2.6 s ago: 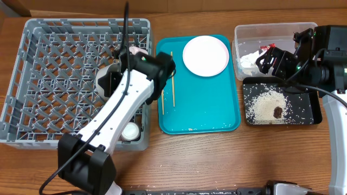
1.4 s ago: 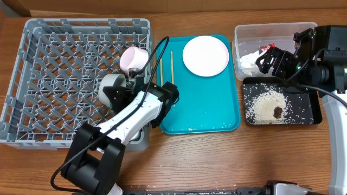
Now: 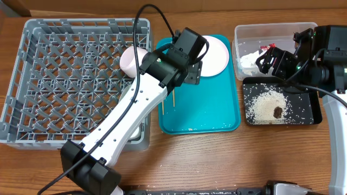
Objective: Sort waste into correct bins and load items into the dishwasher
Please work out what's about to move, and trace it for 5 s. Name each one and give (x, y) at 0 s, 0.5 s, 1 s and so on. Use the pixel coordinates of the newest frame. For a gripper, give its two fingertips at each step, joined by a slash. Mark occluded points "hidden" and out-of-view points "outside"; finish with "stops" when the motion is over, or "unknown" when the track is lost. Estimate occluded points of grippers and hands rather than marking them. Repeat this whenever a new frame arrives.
pink plate: (205, 56) (205, 56) (206, 56) (210, 64) (175, 28) (104, 15) (102, 35) (105, 40) stops
left gripper: (180, 79)/(196, 82) (191, 68)/(198, 70) (192, 68)/(196, 70) (191, 68)/(195, 70) (159, 36)/(163, 38) (102, 27)/(106, 28) (104, 36)/(108, 37) (105, 38)/(115, 40) (147, 53)/(161, 55) (173, 67)/(187, 68) (170, 73)/(180, 74)

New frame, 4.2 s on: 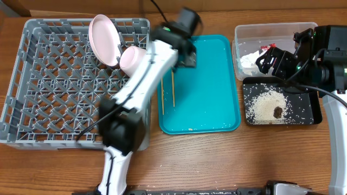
wooden chopstick: (172, 79) (173, 79) (174, 79) (169, 76) (134, 62) (105, 89) (112, 102) hidden (108, 102) stops
left gripper: (176, 63)/(191, 65) (172, 69)/(184, 71) (170, 74)/(179, 75) (167, 70)/(170, 70) (132, 56)/(135, 56) (103, 82)/(108, 82) (117, 83)/(125, 84) (152, 61)/(168, 63) (169, 74)/(183, 75) (163, 73)/(175, 74) (162, 75)/(173, 75)

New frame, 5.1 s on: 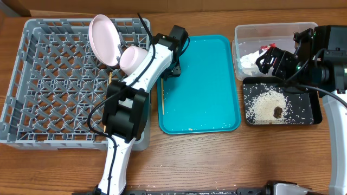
wooden chopstick: (162, 86) (162, 86) (163, 86) (163, 86) (163, 86) (163, 86) (163, 86) (163, 86) (164, 86) (166, 86) (168, 83)
left gripper: (162, 76)/(173, 76) (163, 76)/(173, 76) (163, 76)/(174, 75) (164, 76)/(175, 76) (166, 77)/(176, 77) (168, 78)/(177, 77) (167, 77)/(178, 75) (166, 76)/(177, 75) (166, 77)/(175, 77) (167, 76)/(173, 77) (168, 71)/(172, 71)

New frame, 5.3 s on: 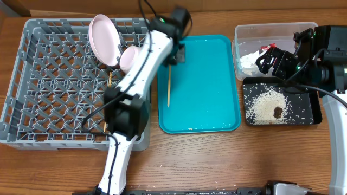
wooden chopstick: (170, 79) (119, 74) (105, 90) (108, 98) (108, 102) stops
left gripper: (169, 64)/(172, 64) (117, 55)/(121, 55) (105, 70)/(109, 70) (106, 68)/(113, 68) (101, 51)/(113, 51) (116, 28)/(127, 39) stops
right gripper: (257, 62)/(264, 72) (257, 62)/(264, 72) (257, 62)/(264, 72) (257, 62)/(264, 72) (257, 62)/(264, 72) (257, 62)/(264, 72) (256, 63)/(262, 76) (250, 98)/(280, 91) (243, 114)/(272, 104) (242, 115)/(270, 106) (241, 115)/(270, 106)

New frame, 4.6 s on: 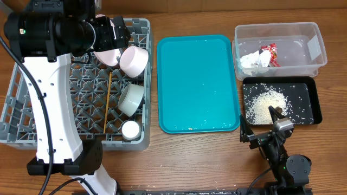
left gripper: (118, 28)/(128, 39) (118, 28)/(128, 39) (118, 28)/(128, 39) (114, 13)/(126, 26) (88, 32)/(120, 43) (84, 65)/(120, 72) (87, 99)/(123, 102) (92, 110)/(126, 112) (96, 113)/(128, 114) stops

